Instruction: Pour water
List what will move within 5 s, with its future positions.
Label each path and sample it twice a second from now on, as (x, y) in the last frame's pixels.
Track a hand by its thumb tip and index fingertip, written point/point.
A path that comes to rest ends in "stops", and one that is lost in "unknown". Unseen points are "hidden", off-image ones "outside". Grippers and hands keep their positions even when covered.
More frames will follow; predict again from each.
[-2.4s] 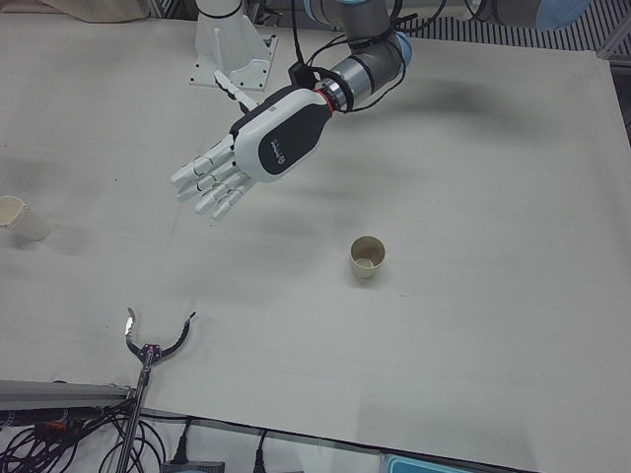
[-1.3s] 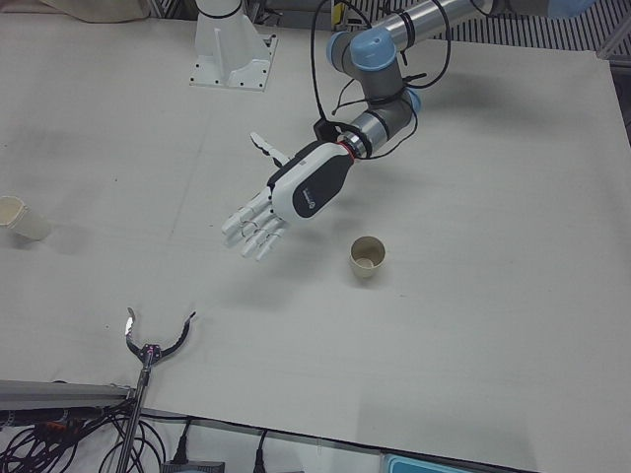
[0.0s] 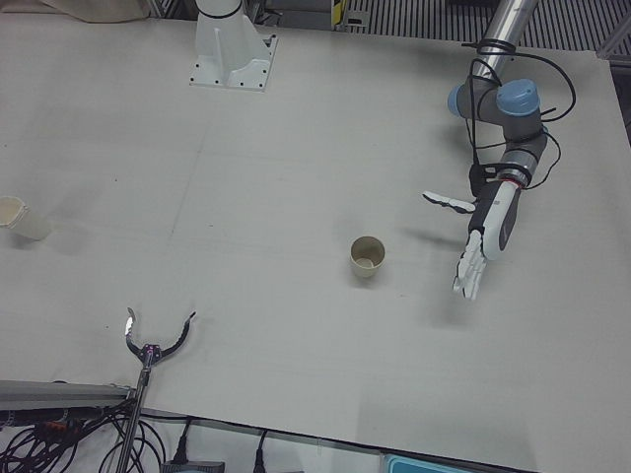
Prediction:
beige cup: (367, 256) (367, 256) (367, 256) (367, 255) (369, 253) (374, 249) (378, 245) (384, 242) (392, 240) stops
right robot hand: (425, 194)/(456, 288) (388, 207)/(402, 296) (375, 211)/(385, 295) (362, 215)/(367, 293) (359, 219)/(360, 286) (366, 223)/(361, 275) (372, 227)/(362, 263) (377, 229)/(367, 257) (380, 228)/(374, 256) stops

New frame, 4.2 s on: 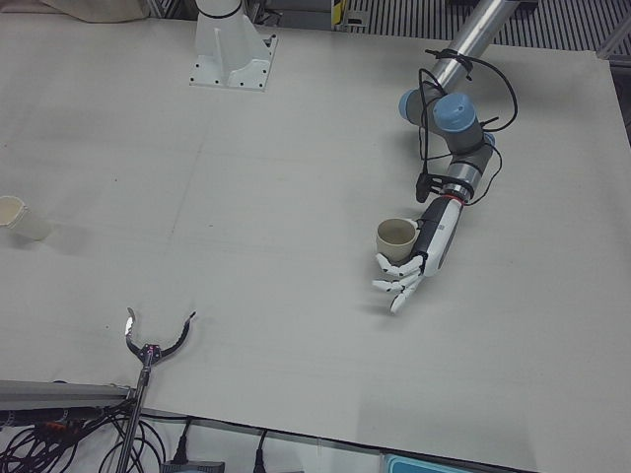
beige cup: (395, 239) (396, 240) (397, 240) (399, 241) (405, 242) (410, 243) (415, 244) (419, 246) (420, 248) (413, 248) (401, 247)
translucent white cup: (23, 218) (23, 218) (23, 218) (23, 218) (23, 218) (23, 218) (23, 218) (23, 218) (23, 218) (18, 212) (11, 202)
right robot hand: (382, 228)/(378, 255) (379, 229)/(378, 256) (377, 230)/(379, 257) (376, 231)/(381, 257) (381, 232)/(385, 259) (385, 233)/(390, 260) (389, 235)/(394, 262) (393, 237)/(399, 264) (395, 238)/(401, 266) (388, 238)/(394, 265) (377, 237)/(381, 264)
left robot hand: outside outside outside outside outside outside outside (22, 190)/(0, 246) (37, 201)/(4, 252) (42, 201)/(6, 242) (40, 195)/(8, 222)

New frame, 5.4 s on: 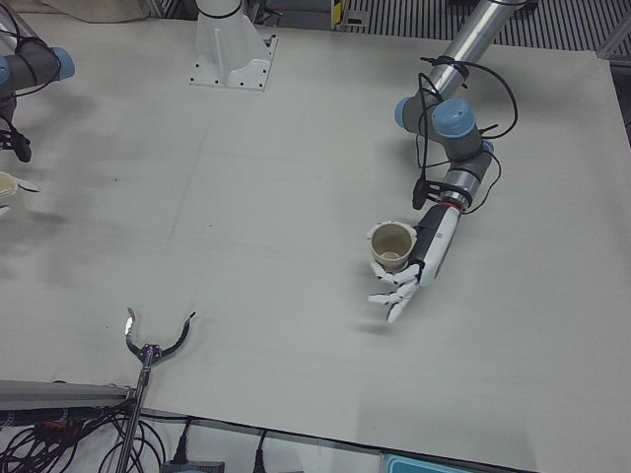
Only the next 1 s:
beige cup: (391, 246) (272, 206) (153, 166)
right robot hand: (369, 236)/(372, 263) (258, 194)/(251, 221) (148, 151)/(131, 179)

